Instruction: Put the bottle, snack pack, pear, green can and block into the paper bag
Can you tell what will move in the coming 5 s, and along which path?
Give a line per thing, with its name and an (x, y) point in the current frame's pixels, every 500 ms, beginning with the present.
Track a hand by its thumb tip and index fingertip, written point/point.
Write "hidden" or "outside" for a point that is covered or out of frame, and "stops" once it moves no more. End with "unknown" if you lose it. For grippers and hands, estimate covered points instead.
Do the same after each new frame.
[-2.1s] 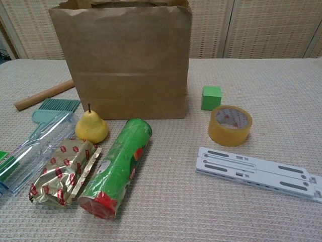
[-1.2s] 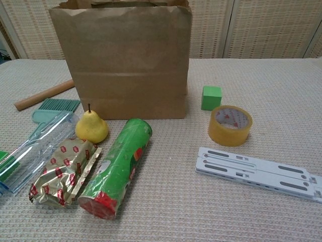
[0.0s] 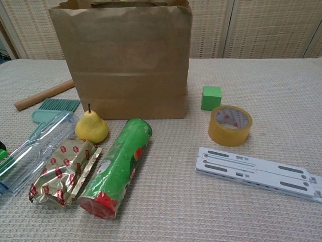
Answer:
green block: (2, 161) hidden hidden hidden (139, 4) hidden hidden hidden hidden hidden hidden
left robot hand: (0, 171)/(6, 150) outside outside outside (138, 9)/(150, 0) (136, 3)/(156, 0) outside outside (8, 132)/(60, 108) (39, 152)/(90, 152) (36, 131)/(84, 131)

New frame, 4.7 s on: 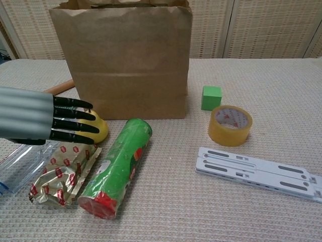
clear plastic bottle: (36, 153) (36, 153) (35, 152) (35, 152) (29, 149) (19, 110) (8, 42) hidden (82, 1) (98, 3) (108, 8)
left robot hand: (45, 142)/(94, 142) (30, 124)/(77, 123) (9, 144)/(59, 144) (2, 155)/(51, 157) (4, 161)/(47, 163) (2, 125)/(37, 125) outside outside outside (111, 1)/(126, 0) (114, 3)/(129, 0)

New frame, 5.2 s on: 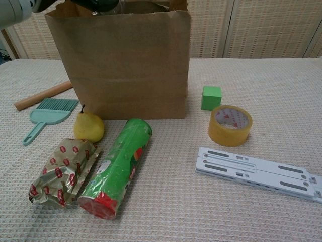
gold and red snack pack: (65, 172) (65, 172) (65, 172) (65, 172) (65, 172) (65, 172) (65, 172) (63, 173) (59, 175) (42, 149) (23, 75)
left robot hand: (117, 4)/(131, 0) (129, 10)/(146, 0) outside outside outside (0, 144)/(29, 122) (5, 176)/(58, 168) (21, 184)/(76, 180) (27, 188)/(83, 184) (20, 160)/(65, 155) (6, 83)/(44, 69)

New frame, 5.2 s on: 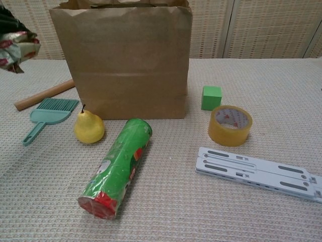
gold and red snack pack: (15, 45) (15, 14) hidden (136, 2) (126, 2) (123, 3) hidden hidden hidden hidden hidden
left robot hand: (0, 53)/(36, 35) (0, 13)/(28, 0) outside outside (119, 0)/(138, 0) (119, 1)/(139, 0) (116, 1)/(141, 0) outside outside (0, 103)/(21, 71) (40, 141)/(88, 107)
right robot hand: outside outside outside outside (321, 122)/(321, 94) (321, 121)/(320, 93) (321, 123)/(319, 95) outside outside (321, 133)/(320, 105) (321, 133)/(321, 105)

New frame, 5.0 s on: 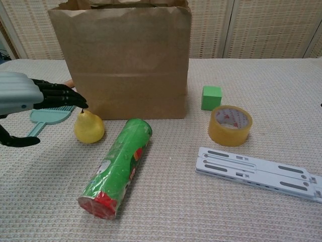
yellow pear: (89, 127) (89, 127) (89, 127) (85, 129) (68, 115) (32, 44) (52, 3) (115, 1) hidden hidden hidden
left robot hand: (40, 141)/(88, 107) (71, 136)/(115, 108) (80, 137)/(119, 113) (77, 140)/(106, 125) (62, 127)/(86, 115) (30, 50)/(49, 42) (51, 4)/(68, 0) (111, 1)/(128, 0) (122, 13)/(143, 0) (87, 0)/(113, 0) outside
right robot hand: (321, 133)/(321, 105) (321, 133)/(321, 105) (321, 133)/(320, 105) (321, 135)/(318, 107) (321, 135)/(318, 107) (321, 136)/(318, 109) (321, 136)/(318, 108) (321, 134)/(318, 106) (321, 137)/(316, 109) (321, 139)/(315, 111) (321, 141)/(315, 113)

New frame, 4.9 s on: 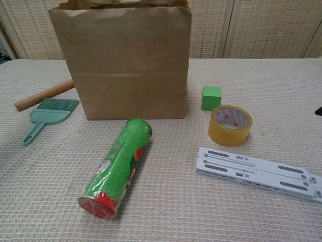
green can with red end: (117, 168) (117, 168) (117, 168) (117, 168) (117, 168) (118, 168) (108, 176) (61, 133) (9, 52) (24, 5) hidden
left robot hand: outside (0, 76)/(18, 46) (9, 170)/(61, 163) (50, 187)/(105, 189) (81, 187)/(135, 189) (86, 194)/(146, 196) (73, 206)/(122, 210) (34, 162)/(76, 161) (0, 83)/(34, 75) (23, 24)/(48, 0) outside

